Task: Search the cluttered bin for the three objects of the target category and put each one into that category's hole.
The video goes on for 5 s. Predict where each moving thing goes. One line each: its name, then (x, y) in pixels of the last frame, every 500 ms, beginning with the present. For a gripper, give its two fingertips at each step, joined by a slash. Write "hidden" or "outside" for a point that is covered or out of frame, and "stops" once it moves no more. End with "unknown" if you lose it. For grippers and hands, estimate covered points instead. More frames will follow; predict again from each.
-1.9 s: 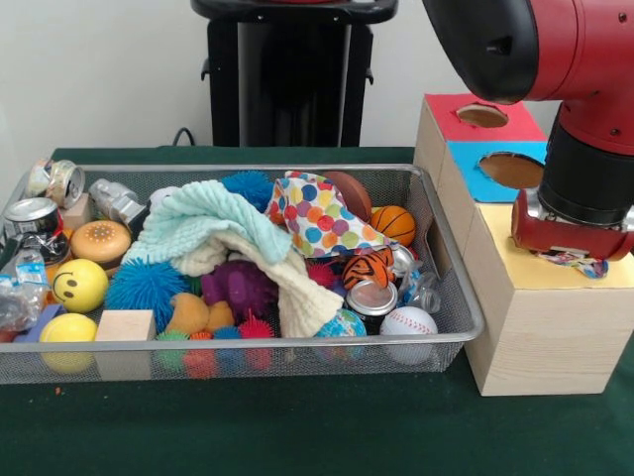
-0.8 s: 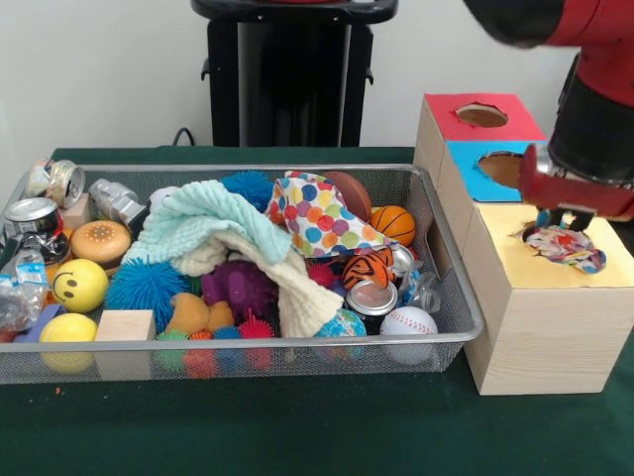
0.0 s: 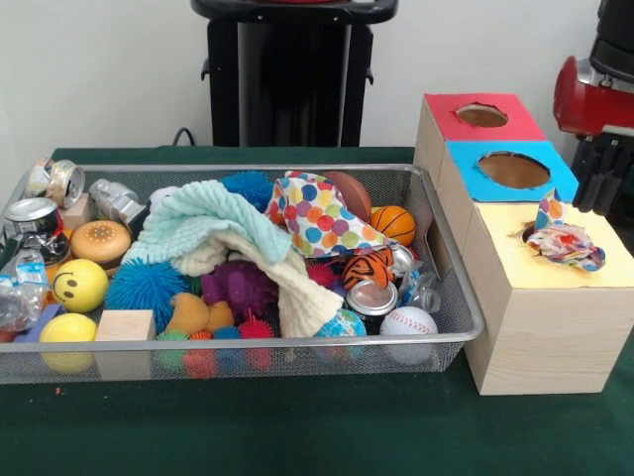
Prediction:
colorful polka-dot cloth: (562, 241) (562, 241) (562, 241) (562, 241) (562, 242) (558, 248) (555, 263) hidden hidden (551, 258) (546, 261)
gripper: (582, 214)/(582, 214) (550, 247)/(550, 247) (531, 275)/(531, 275) (550, 279)/(550, 279) (547, 260)/(547, 260) (537, 247)/(537, 247) (537, 281)/(537, 281) (544, 299)/(544, 299) (544, 298)/(544, 298) (550, 264)/(550, 264) (566, 233)/(566, 233)

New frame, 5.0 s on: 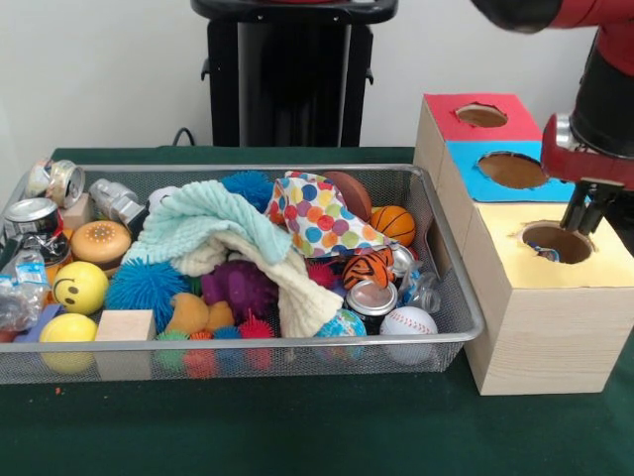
colorful polka-dot cloth: (321, 218) (321, 218) (321, 218) (321, 218) (321, 218) (321, 218) (321, 218) (321, 220) (325, 210) (333, 200) (342, 180)
gripper: (568, 233)/(568, 233) (551, 238)/(551, 238) (444, 262)/(444, 262) (374, 274)/(340, 267) (344, 245)/(294, 236) (343, 187)/(298, 179) (314, 179)/(272, 171) (300, 231)/(261, 226) (302, 213)/(301, 213) (322, 204)/(322, 204) (335, 184)/(335, 184)

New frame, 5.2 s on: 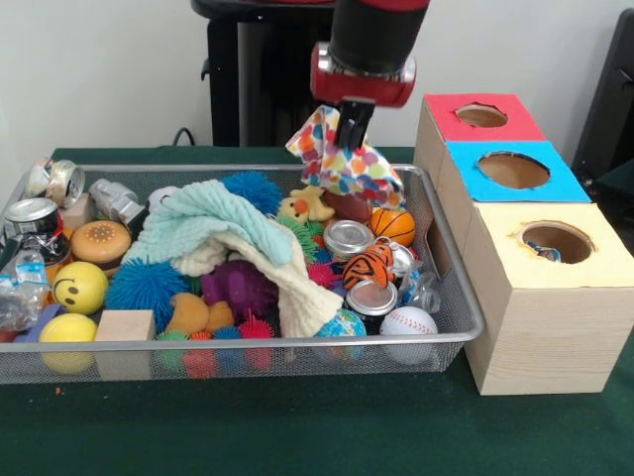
colorful polka-dot cloth: (345, 162) (352, 153) (364, 183) (410, 220) (417, 225) (417, 226) (417, 226) (417, 226) (417, 226) (416, 226) (411, 224)
gripper: (343, 141)/(343, 141) (341, 116)/(341, 116) (372, 127)/(372, 127) (468, 131)/(468, 131) (526, 114)/(516, 113) (530, 126)/(485, 122) (447, 163)/(400, 158) (431, 183)/(388, 179) (463, 204)/(423, 203) (433, 218)/(396, 217) (422, 208)/(386, 207)

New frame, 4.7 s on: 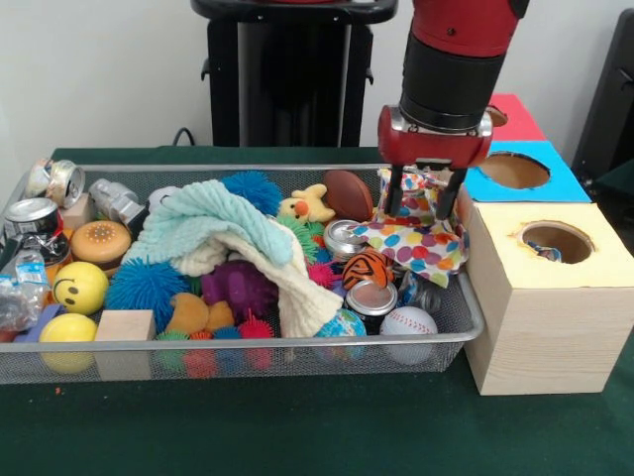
colorful polka-dot cloth: (416, 226) (408, 222) (402, 220) (399, 221) (399, 221) (399, 224) (402, 238) (405, 245) (410, 200) (433, 128) (486, 110)
gripper: (430, 218)/(393, 217) (421, 200)/(386, 199) (397, 180)/(397, 180) (396, 178)/(396, 178) (412, 178)/(380, 178) (415, 187)/(382, 187) (416, 238)/(383, 239) (399, 260)/(399, 260) (403, 221)/(403, 221) (418, 122)/(418, 122) (461, 112)/(461, 112)

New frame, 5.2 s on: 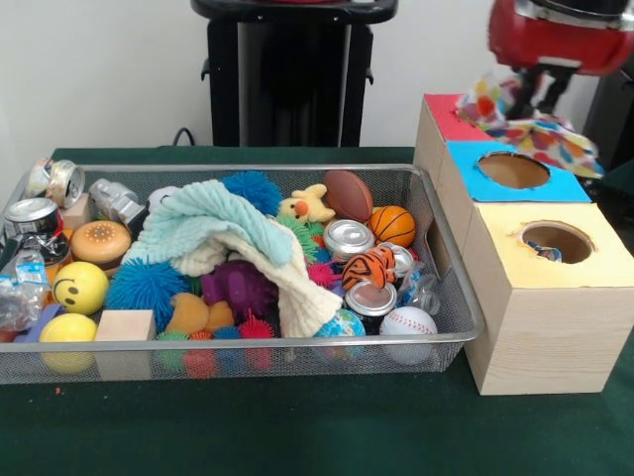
colorful polka-dot cloth: (527, 129) (589, 163) (591, 234) (576, 250) (569, 245) (555, 234) (551, 238) (557, 252) (559, 264) (560, 262) (557, 252)
gripper: (521, 143)/(521, 143) (588, 183)/(588, 183) (584, 260)/(584, 260) (577, 267)/(577, 267) (571, 262)/(571, 262) (540, 243)/(540, 243) (537, 255)/(537, 255) (534, 300)/(534, 300) (543, 313)/(533, 313) (544, 310)/(529, 310) (552, 243)/(532, 242)

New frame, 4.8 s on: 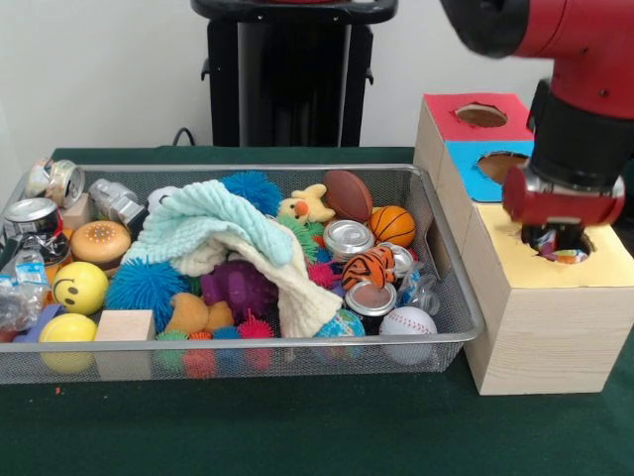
gripper: (538, 279)/(521, 279) (568, 193)/(541, 191) (584, 150)/(541, 146) (462, 165)/(413, 158) (329, 178)/(280, 169) (341, 184)/(292, 175) (371, 180)/(320, 172) (387, 181)/(335, 175) (391, 182)/(339, 176) (398, 183)/(346, 178) (398, 184)/(346, 178)

